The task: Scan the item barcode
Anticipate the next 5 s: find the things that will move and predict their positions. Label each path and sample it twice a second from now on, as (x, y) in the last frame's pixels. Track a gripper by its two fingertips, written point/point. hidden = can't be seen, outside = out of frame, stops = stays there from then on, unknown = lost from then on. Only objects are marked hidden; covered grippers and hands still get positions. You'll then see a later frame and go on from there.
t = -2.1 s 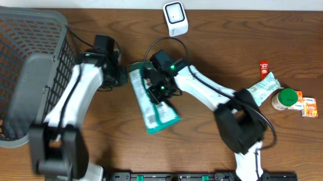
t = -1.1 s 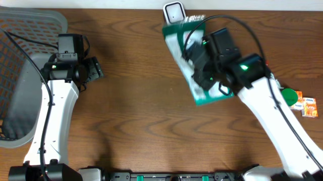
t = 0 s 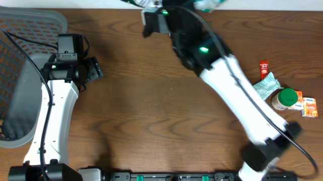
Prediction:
green and white flat pouch: (174, 2) (164, 4) (160, 6) (160, 4) (157, 6) (155, 10) (157, 10) hidden (215, 82) (222, 84) (227, 84)
robot's right gripper: (175, 2)/(175, 2) outside (169, 11)/(169, 11) (164, 5)/(164, 5) (160, 14)/(160, 14) (161, 18)/(161, 18) (162, 4)/(162, 3) (201, 56)/(201, 56) (220, 87)/(220, 87) (224, 89)/(247, 84) (204, 81)/(217, 80)

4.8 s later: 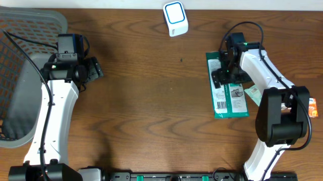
robot's right gripper: (216, 86)/(237, 82) (199, 84)/(204, 83) (215, 86)/(217, 85) (202, 74)/(224, 71) (202, 74)/(224, 71) (202, 74)/(223, 71) (201, 60)/(226, 54) (234, 67)/(270, 54) (242, 121)/(279, 107) (243, 102)/(281, 95) (247, 98)/(282, 96)

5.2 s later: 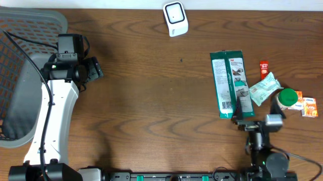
grey plastic basket: (32, 75) (32, 75) (32, 75) (37, 81) (42, 86) (43, 88) (43, 88) (43, 88) (43, 88) (43, 88) (40, 85)
robot's left gripper: (70, 77)/(93, 69) (70, 77)/(93, 69) (70, 77)/(93, 69) (70, 77)/(93, 69) (38, 86)/(67, 72) (42, 98)/(72, 87) (48, 96)/(76, 92) (83, 96)/(106, 96) (87, 103)/(110, 102) (66, 108)/(91, 102) (46, 121)/(69, 107)
robot's right gripper: (241, 97)/(272, 95) (235, 102)/(262, 103) stops

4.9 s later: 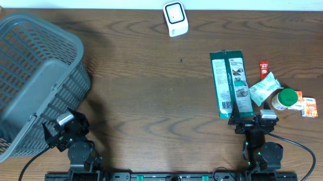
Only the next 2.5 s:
robot's left gripper: (45, 124)/(67, 109) (64, 101)/(90, 95) (78, 103)/(102, 99) (83, 104)/(105, 101) stops

